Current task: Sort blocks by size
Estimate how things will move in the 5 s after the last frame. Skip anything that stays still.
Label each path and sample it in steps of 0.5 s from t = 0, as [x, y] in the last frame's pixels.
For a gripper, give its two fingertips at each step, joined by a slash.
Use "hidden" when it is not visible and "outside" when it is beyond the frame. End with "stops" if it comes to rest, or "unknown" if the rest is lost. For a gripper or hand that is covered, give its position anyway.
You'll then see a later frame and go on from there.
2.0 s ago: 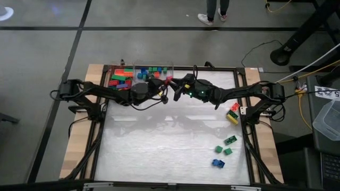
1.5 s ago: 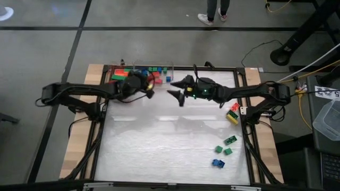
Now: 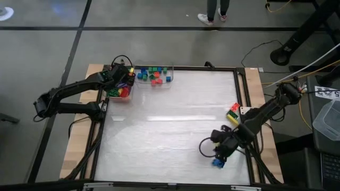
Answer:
small green block: hidden hidden hidden hidden hidden [169, 86] [163, 73] [161, 77] stops
robot's right gripper: [213, 150]/[214, 143] [218, 151]/[222, 144] [217, 153]/[220, 146] [217, 153]/[219, 148] [190, 129]/[192, 125] [168, 85]/[171, 82] [161, 71]/[165, 68] [173, 81]/[178, 75] [201, 118]/[204, 111] [221, 147]/[221, 138] [228, 158]/[227, 149]

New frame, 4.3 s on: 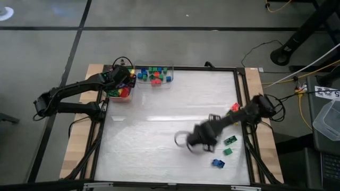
small green block: [228, 152] hidden hidden hidden hidden hidden hidden [157, 75] [150, 78] stops
robot's left gripper: [122, 75]/[128, 76] [124, 76]/[130, 78] [125, 77]/[131, 79] [125, 77]/[131, 79] [125, 77]/[131, 79] [125, 77]/[131, 79] [125, 77]/[131, 79] [125, 77]/[131, 79] [131, 82]/[136, 84] [145, 96]/[149, 100] [150, 103]/[153, 108]
robot's right gripper: [211, 137]/[213, 129] [228, 157]/[226, 149] [231, 156]/[230, 147] [226, 158]/[225, 152] [214, 148]/[214, 142] [178, 113]/[179, 108] [164, 72]/[167, 68] [165, 70]/[170, 64] [192, 82]/[196, 78] [217, 107]/[223, 103] [228, 120]/[233, 116]

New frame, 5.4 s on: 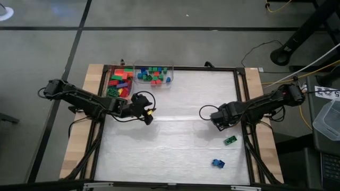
robot's right gripper: [227, 124]/[233, 120] [227, 121]/[233, 118] [229, 120]/[234, 117] [226, 125]/[231, 121] [226, 126]/[228, 124] [201, 125]/[202, 124] [184, 123]/[184, 122] [182, 125]/[186, 121] [186, 126]/[191, 122] [187, 126]/[191, 122] [187, 123]/[189, 121]

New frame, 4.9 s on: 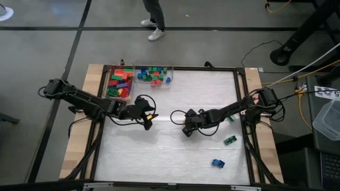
long yellow block: hidden hidden [171, 121] [169, 122] [169, 123] [170, 122] [170, 122] [170, 121] [155, 103] [135, 86] [122, 77]
robot's left gripper: [156, 109]/[158, 114] [156, 109]/[159, 114] [156, 114]/[159, 116] [160, 116]/[163, 117] [164, 121]/[168, 121] [164, 121]/[168, 121] [166, 123]/[169, 123] [168, 121]/[168, 121] [156, 108]/[157, 108] [123, 74]/[125, 74] [115, 72]/[120, 73]
robot's right gripper: [187, 123]/[189, 121] [174, 124]/[176, 121] [169, 122]/[171, 118] [167, 124]/[168, 120] [167, 125]/[168, 121] [167, 125]/[167, 121] [167, 125]/[167, 121] [167, 124]/[168, 120] [169, 125]/[170, 116] [181, 124]/[184, 116] [200, 127]/[203, 119]

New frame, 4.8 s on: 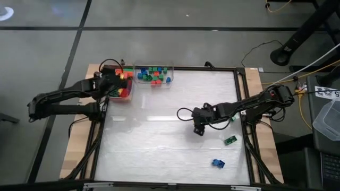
robot's left gripper: [116, 72]/[119, 73] [119, 75]/[124, 77] [122, 78]/[127, 80] stops
robot's right gripper: [194, 124]/[197, 117] [212, 127]/[215, 118] [226, 141]/[226, 132] [229, 147]/[228, 138] [231, 145]/[230, 135] [229, 146]/[228, 137] [231, 141]/[238, 136] [226, 139]/[235, 138] [229, 137]/[238, 136] [229, 137]/[239, 136] [227, 136]/[233, 135]

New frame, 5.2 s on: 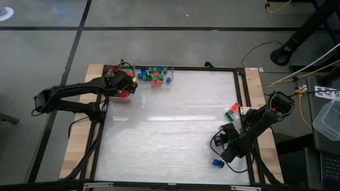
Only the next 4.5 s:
long green block: hidden [207, 132] [189, 138] [183, 141] [177, 143] [172, 144] [169, 142] [169, 142] [169, 141] [161, 123]
robot's left gripper: [123, 79]/[128, 81] [140, 90]/[144, 93] [163, 126]/[161, 132] [171, 137]/[169, 143] [172, 138]/[170, 143] [172, 141]/[169, 147] [171, 143]/[169, 147] [171, 144]/[169, 147] [171, 143]/[169, 146] [165, 124]/[165, 127]
robot's right gripper: [223, 134]/[227, 133] [205, 135]/[208, 133] [188, 141]/[191, 138] [178, 147]/[179, 143] [177, 148]/[177, 144] [171, 148]/[170, 143] [170, 146]/[170, 141] [171, 146]/[170, 141] [170, 145]/[169, 138] [181, 153]/[178, 145]

